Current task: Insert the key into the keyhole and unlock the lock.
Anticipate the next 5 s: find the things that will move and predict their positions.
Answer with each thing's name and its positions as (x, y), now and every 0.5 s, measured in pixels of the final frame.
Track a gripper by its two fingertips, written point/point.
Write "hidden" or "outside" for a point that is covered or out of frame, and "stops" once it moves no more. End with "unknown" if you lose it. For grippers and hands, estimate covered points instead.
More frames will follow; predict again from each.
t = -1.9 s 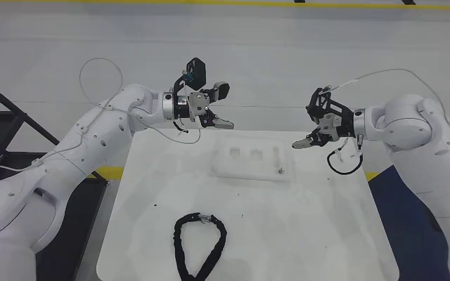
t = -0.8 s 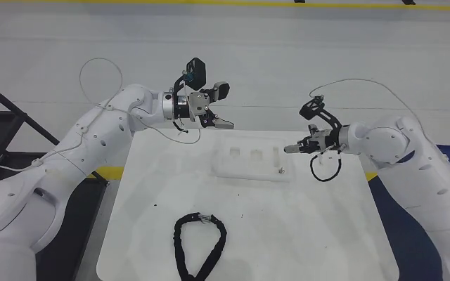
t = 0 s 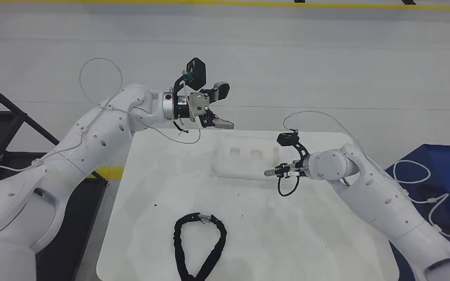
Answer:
small silver key: hidden hidden hidden hidden (281, 171) (280, 165) (276, 149) (279, 133) (289, 119) stops
left gripper: (233, 126)/(228, 86) (233, 126)/(228, 86) (233, 126)/(228, 86) (233, 126)/(228, 86) (233, 126)/(228, 86) (233, 126)/(228, 86) (233, 126)/(228, 86) (233, 126)/(228, 86) (233, 126)/(228, 86) (225, 138)/(221, 100) (217, 190)/(220, 152)
right gripper: (265, 174)/(286, 165) (260, 174)/(283, 166) (268, 172)/(285, 167) (274, 171)/(283, 169) (278, 171)/(282, 169) (278, 165)/(281, 163) (275, 149)/(279, 147) (281, 133)/(285, 130) (291, 120)/(295, 116) stops

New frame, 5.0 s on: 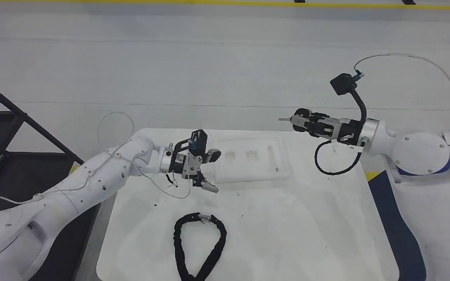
small silver key: (289, 119) (289, 119) (289, 119) (289, 119) (289, 119) (289, 119) (289, 119) (282, 137) (280, 156) (283, 165) (286, 163)
black chain lock: (200, 247) (200, 247) (200, 247) (200, 247) (200, 247) (200, 247) (201, 246) (210, 222) (233, 199) (253, 190) (261, 187)
left gripper: (217, 190)/(220, 152) (208, 219)/(213, 178) (200, 224)/(209, 186) (200, 226)/(205, 187) (195, 242)/(203, 203) (201, 232)/(206, 204) (210, 216)/(210, 208) (225, 193)/(222, 188) (247, 177)/(244, 172) (264, 174)/(261, 168) (271, 173)/(269, 168)
right gripper: (291, 120)/(295, 116) (291, 120)/(295, 116) (291, 120)/(295, 116) (291, 120)/(295, 116) (291, 120)/(295, 116) (291, 120)/(295, 116) (291, 120)/(295, 116) (284, 137)/(287, 133) (281, 156)/(285, 152) (284, 164)/(287, 159) (287, 163)/(290, 158)

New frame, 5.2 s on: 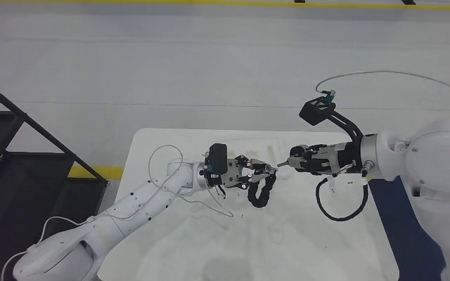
black chain lock: (262, 185) (262, 188) (267, 186) (271, 185) (271, 184) (271, 185) (271, 185) (271, 185) (271, 186) (271, 188) (270, 192)
left gripper: (273, 172)/(271, 167) (274, 174)/(271, 169) (277, 173)/(275, 167) (280, 172)/(278, 166) (281, 171)/(278, 164) (281, 171)/(279, 164) (281, 171)/(279, 164) stops
right gripper: (288, 162)/(291, 157) (287, 164)/(290, 159) (287, 165)/(289, 161) (286, 166)/(289, 162) (286, 166)/(288, 161) (286, 165)/(289, 160) (287, 165)/(289, 161) (286, 167)/(288, 163) (285, 170)/(287, 165) stops

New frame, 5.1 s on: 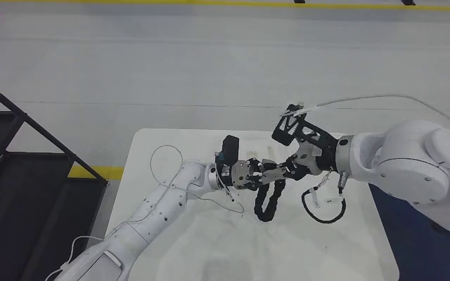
small silver key: (286, 170) (285, 164) (283, 159) (282, 155) (279, 156) (285, 167) (284, 172) (282, 171) (282, 170) (279, 166) (276, 162)
black chain lock: (270, 193) (267, 191) (265, 189) (265, 189) (266, 188) (266, 192) (266, 193) (264, 193) (263, 193) (263, 190) (262, 188)
left gripper: (283, 174)/(281, 168) (281, 174)/(279, 166) (280, 173)/(277, 164) (280, 170)/(277, 161) (278, 171)/(276, 162) (279, 181)/(276, 171) (279, 184)/(277, 173) (277, 182)/(275, 171) (277, 181)/(275, 171) (275, 178)/(273, 168) (273, 175)/(272, 165)
right gripper: (284, 172)/(285, 167) (281, 179)/(287, 151) (277, 187)/(288, 135) (275, 198)/(281, 140) (278, 203)/(280, 145) (283, 191)/(283, 143) (281, 183)/(277, 156) (280, 176)/(277, 160) (278, 177)/(276, 160) (276, 183)/(275, 157) (275, 189)/(275, 154)

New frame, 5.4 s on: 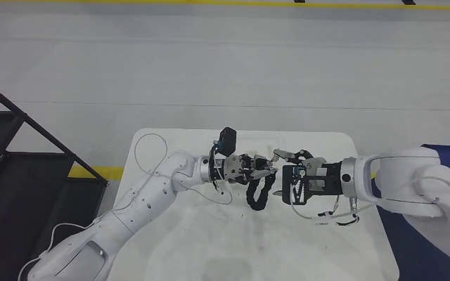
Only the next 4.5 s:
small silver key: (274, 159) (277, 163) (280, 166) (280, 167) (280, 169) (279, 174) (279, 191) (280, 216) (278, 223) (278, 223)
black chain lock: (261, 185) (262, 187) (263, 188) (263, 190) (263, 191) (267, 202) (265, 205) (261, 212) (262, 216) (262, 216)
left gripper: (272, 172)/(271, 163) (274, 174)/(272, 165) (275, 176)/(273, 166) (276, 178)/(273, 167) (276, 179)/(274, 168) (272, 182)/(272, 174) (266, 198)/(267, 191) (265, 211)/(266, 194) (263, 192)/(262, 155) (248, 137)/(243, 97)
right gripper: (274, 193)/(274, 151) (275, 182)/(275, 153) (277, 171)/(276, 155) (278, 170)/(278, 160) (279, 169)/(280, 165) (279, 174)/(281, 171) (282, 179)/(283, 176) (285, 183)/(291, 169) (281, 183)/(299, 140) (278, 145)/(292, 99)

